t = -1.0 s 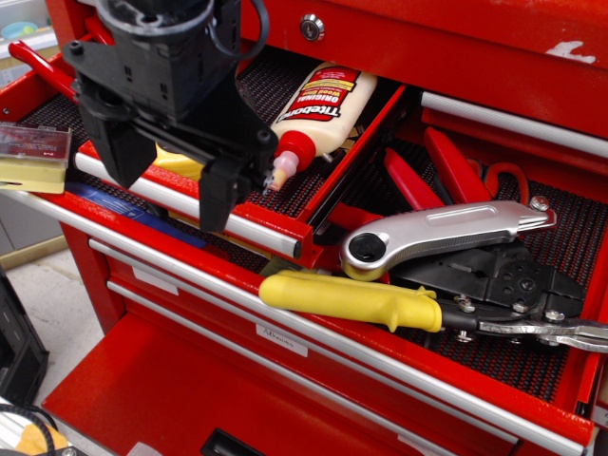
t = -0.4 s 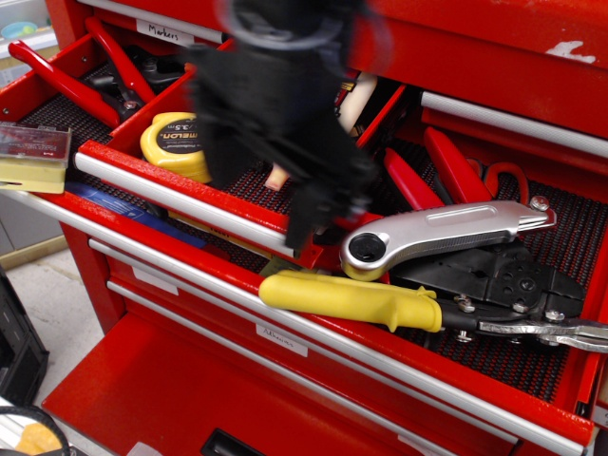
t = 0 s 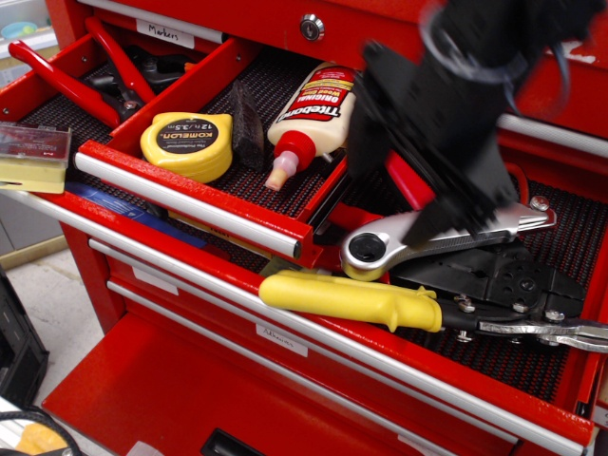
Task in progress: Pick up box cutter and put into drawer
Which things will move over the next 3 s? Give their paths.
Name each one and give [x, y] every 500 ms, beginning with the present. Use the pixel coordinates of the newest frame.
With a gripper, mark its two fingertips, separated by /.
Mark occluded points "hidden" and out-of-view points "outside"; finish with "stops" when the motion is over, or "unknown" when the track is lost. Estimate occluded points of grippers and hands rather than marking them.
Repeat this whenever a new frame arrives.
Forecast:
silver box cutter: [439, 234] [439, 234] [439, 234] [439, 234] [442, 235] [443, 189] [367, 78]
yellow-handled tin snips: [418, 312] [418, 312] [418, 312] [418, 313] [415, 317] [411, 324] [411, 324]
black crimper with red handles: [454, 271] [454, 271] [454, 271] [455, 272] [457, 276] [459, 283] [459, 283]
black robot gripper: [357, 174]/[410, 244] [399, 177]/[446, 240] [414, 181]/[455, 237] [417, 219]/[456, 272] [438, 224]/[455, 264] [431, 181]/[455, 226] [355, 66]/[383, 112]

